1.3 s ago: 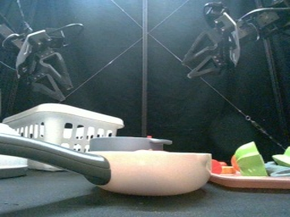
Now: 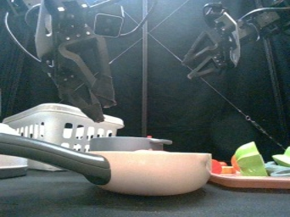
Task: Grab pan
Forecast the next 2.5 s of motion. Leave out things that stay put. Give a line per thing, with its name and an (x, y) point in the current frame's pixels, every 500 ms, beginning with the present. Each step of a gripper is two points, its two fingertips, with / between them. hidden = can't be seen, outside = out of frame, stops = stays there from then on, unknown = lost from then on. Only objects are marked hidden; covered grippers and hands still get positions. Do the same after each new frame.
cream pan with gray handle: (129, 169) (129, 169) (129, 169) (128, 169) (124, 169) (113, 169)
left gripper: (111, 106)/(100, 121) (108, 119)/(95, 132) (104, 145)/(91, 149) (102, 162)/(88, 159) (100, 169)/(87, 163) (97, 170)/(89, 165)
right gripper: (183, 64)/(189, 77) (185, 62)/(190, 76) (188, 60)/(192, 74) stops

